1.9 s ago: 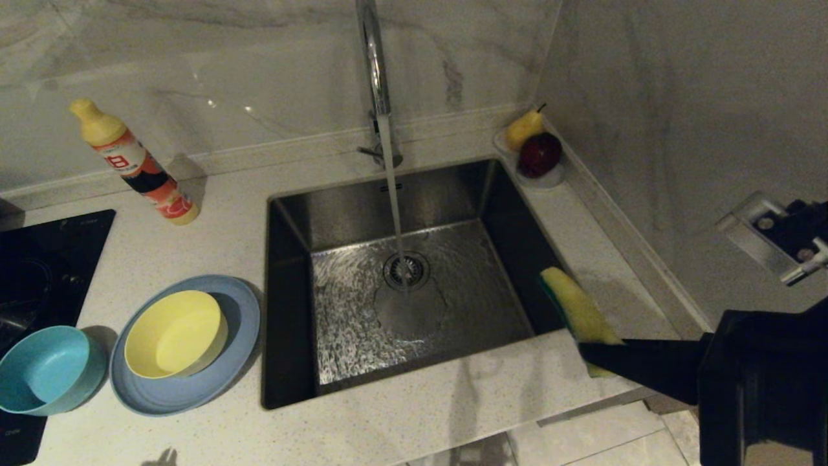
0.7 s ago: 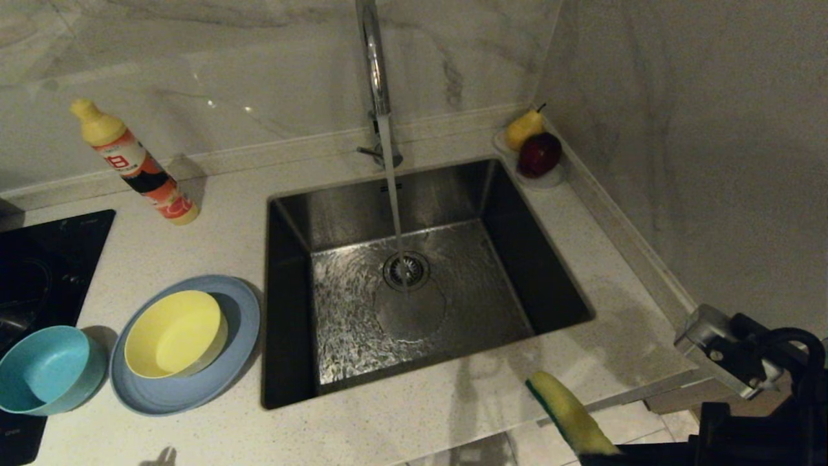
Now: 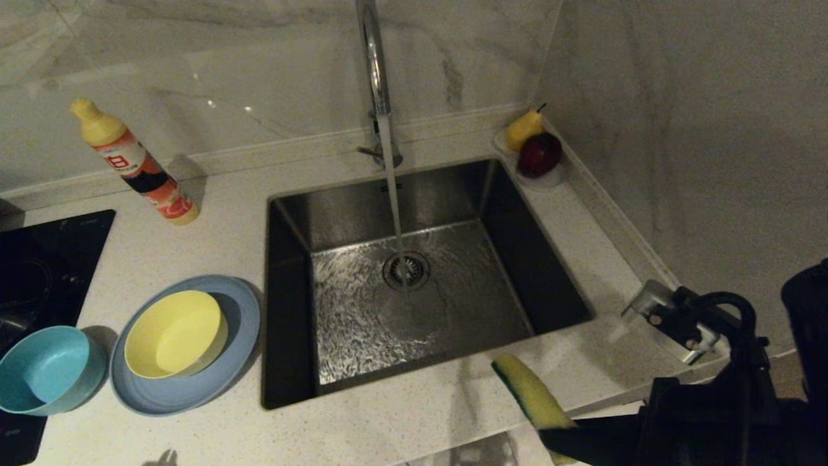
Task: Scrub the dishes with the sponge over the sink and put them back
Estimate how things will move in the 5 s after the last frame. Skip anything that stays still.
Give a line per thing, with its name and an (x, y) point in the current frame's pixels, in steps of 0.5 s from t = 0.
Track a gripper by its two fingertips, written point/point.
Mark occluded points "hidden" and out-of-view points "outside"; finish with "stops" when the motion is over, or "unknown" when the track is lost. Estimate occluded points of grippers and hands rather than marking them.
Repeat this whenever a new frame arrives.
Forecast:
yellow and green sponge: (534, 409) (524, 403) (519, 388) (519, 365) (509, 367) (503, 375) (507, 362) (509, 354) (510, 349) stops
robot's left gripper: outside outside outside (12, 268)/(13, 268) outside/(24, 247) outside/(18, 281) outside/(35, 320) outside/(35, 336) outside/(44, 349) outside/(46, 366) outside/(40, 372)
robot's right gripper: (544, 436)/(545, 434) (524, 431)/(525, 429) (527, 412)/(528, 411) (523, 388)/(524, 386) (515, 390)/(517, 389) (507, 402)/(508, 401) (511, 384)/(512, 383) (516, 377)/(517, 376) (516, 368)/(518, 367) stops

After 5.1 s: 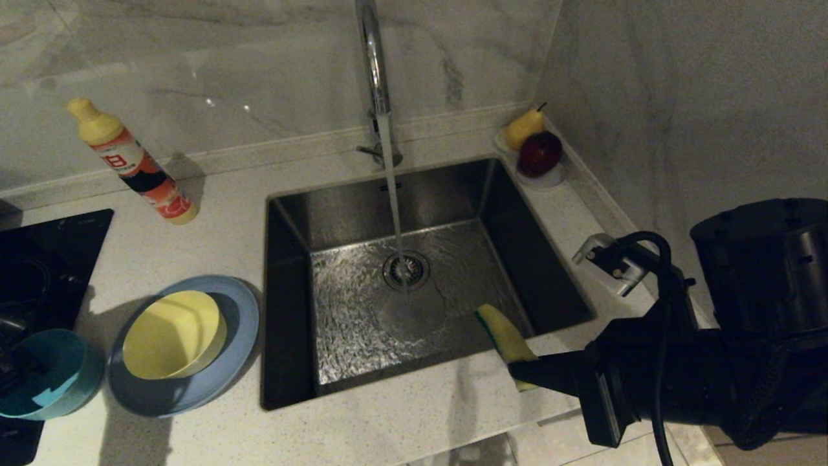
yellow and green sponge: (508, 347) (508, 347) (508, 347) (508, 347) (508, 347) (507, 345) (506, 346) (503, 348) (501, 347) (498, 344) (492, 333)
teal bowl: (47, 374) (34, 366) (41, 365) (50, 365) (58, 365) (58, 365) (49, 348) (36, 322) (77, 280) (166, 226) (276, 213)
robot's left gripper: outside/(41, 373) outside/(46, 378) outside/(48, 365) outside/(52, 349) outside/(65, 363) (7, 412)/(52, 375) (30, 393)/(32, 391) (13, 369)/(16, 367) outside (114, 237)/(116, 235) (252, 237)/(253, 236)
robot's right gripper: (514, 370)/(515, 369) (514, 369)/(515, 368) (514, 368)/(515, 368) (516, 368)/(517, 367) (515, 369)/(516, 368) (513, 366)/(514, 365) (512, 370)/(513, 369) (508, 372)/(509, 371) (508, 371)/(509, 370) (506, 371)/(507, 370) (492, 353)/(493, 353)

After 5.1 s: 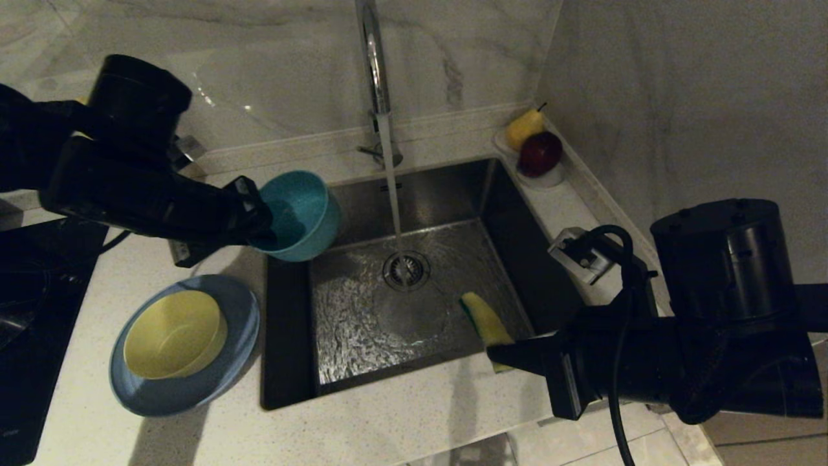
yellow and green sponge: (490, 331) (492, 332) (493, 329) (498, 332) (504, 336) (512, 339) (519, 343) (517, 344) (515, 344) (509, 350) (502, 356)
teal bowl: (294, 216) (360, 233) (379, 239) (383, 243) (388, 247) (372, 240) (325, 200) (319, 192) (294, 155) (288, 150) (285, 148)
robot's left gripper: (265, 240)/(267, 239) (331, 253)/(333, 252) (351, 256)/(353, 256) (361, 256)/(362, 255) (361, 262)/(362, 261) (343, 257)/(345, 256) (293, 215)/(295, 214) (287, 197)/(289, 197) (261, 161)/(263, 161) (254, 153)/(256, 152) (249, 150)/(252, 149)
robot's right gripper: (492, 353)/(493, 352) (495, 354)/(496, 354) (497, 351)/(498, 351) (505, 352)/(506, 351) (508, 356)/(509, 356) (517, 362)/(518, 362) (525, 365)/(526, 365) (523, 366)/(524, 365) (521, 364)/(522, 364) (515, 370)/(516, 370) (507, 375)/(508, 374)

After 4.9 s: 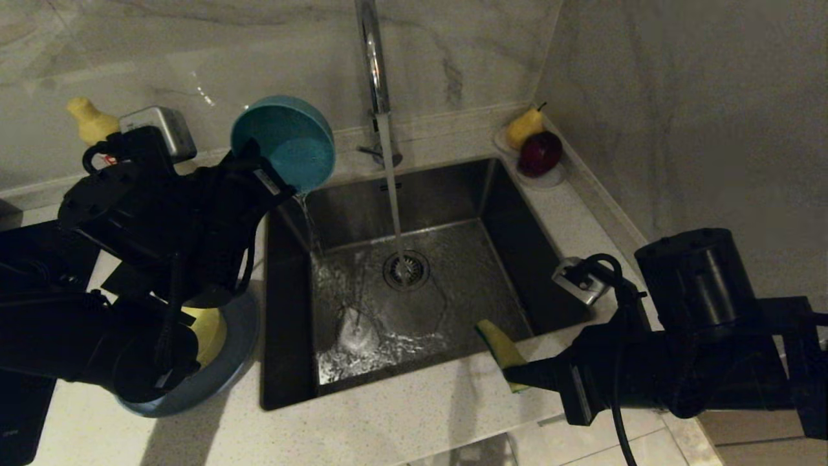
yellow and green sponge: (502, 356) (502, 356) (501, 359) (479, 359) (456, 359) (430, 361) (387, 365) (366, 347) (366, 312) (369, 291) (371, 280)
teal bowl: (283, 145) (289, 160) (303, 202) (317, 226) (330, 249) (345, 267) (364, 263) stops
robot's left gripper: (248, 146)/(250, 145) (254, 155)/(256, 155) (271, 196)/(273, 195) (288, 263)/(290, 263) (308, 264)/(310, 263) (319, 269)/(321, 269) (336, 258)/(338, 258) stops
robot's right gripper: (508, 374)/(509, 374) (507, 374)/(508, 374) (507, 380)/(508, 379) (509, 417)/(509, 416) (475, 398)/(475, 397) (429, 392)/(430, 391) (384, 392)/(385, 391) (360, 368)/(362, 368) (365, 314)/(366, 314) (372, 286)/(373, 287) (387, 304)/(388, 305)

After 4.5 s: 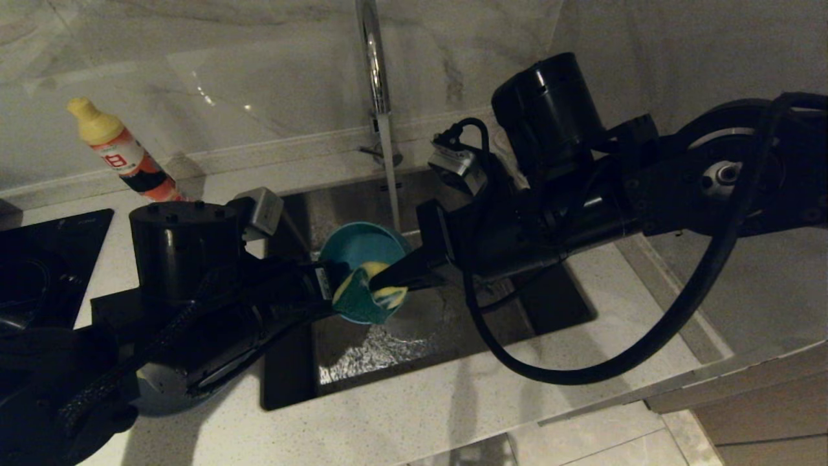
yellow and green sponge: (369, 291) (371, 281) (373, 271) (375, 261) (376, 257) (376, 253) (372, 267) (376, 269) (385, 261) (393, 254) (389, 254)
robot's right gripper: (371, 287)/(373, 288) (387, 304)/(388, 304) (374, 284)/(375, 285) (373, 263)/(374, 264) (381, 245)/(382, 246) (370, 249)/(371, 250) (369, 270)/(370, 271) (373, 267)/(374, 268) (384, 249)/(385, 250) (397, 251)/(398, 252) (404, 252)/(405, 253)

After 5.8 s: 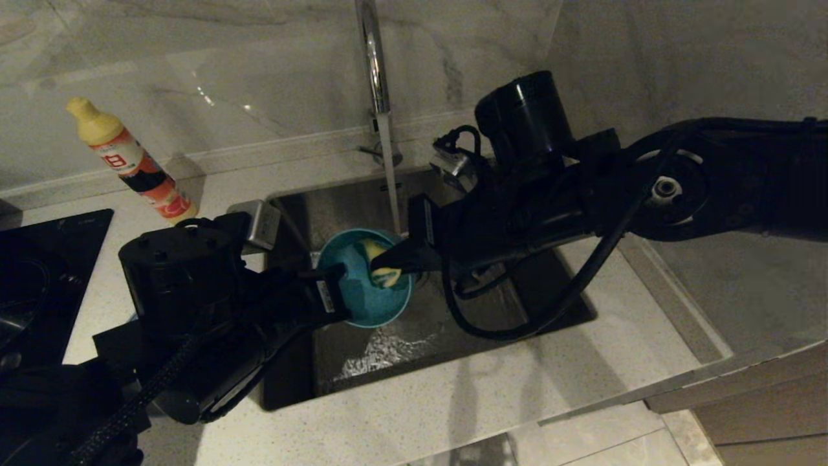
yellow and green sponge: (376, 264) (376, 268) (381, 268) (376, 282) (365, 287) (377, 273) (376, 261) (374, 254) (391, 258) (466, 201) (517, 193)
teal bowl: (365, 277) (361, 285) (358, 284) (354, 266) (354, 260) (354, 263) (351, 269) (348, 271) (347, 272) (359, 268) (375, 258)
robot's left gripper: (336, 268)/(338, 268) (334, 275)/(336, 275) (330, 276)/(332, 276) (326, 257)/(328, 257) (327, 252)/(329, 252) (325, 255)/(327, 255) (324, 264)/(326, 263) (321, 262)/(323, 261) (321, 263)/(322, 263) (330, 262)/(332, 262) (345, 257)/(347, 257)
robot's right gripper: (373, 266)/(374, 267) (373, 271)/(374, 272) (382, 268)/(384, 268) (375, 297)/(376, 298) (358, 302)/(359, 303) (382, 274)/(384, 274) (377, 249)/(378, 250) (365, 252)/(366, 253) (392, 254)/(393, 255) (463, 204)/(464, 205) (523, 191)/(524, 192)

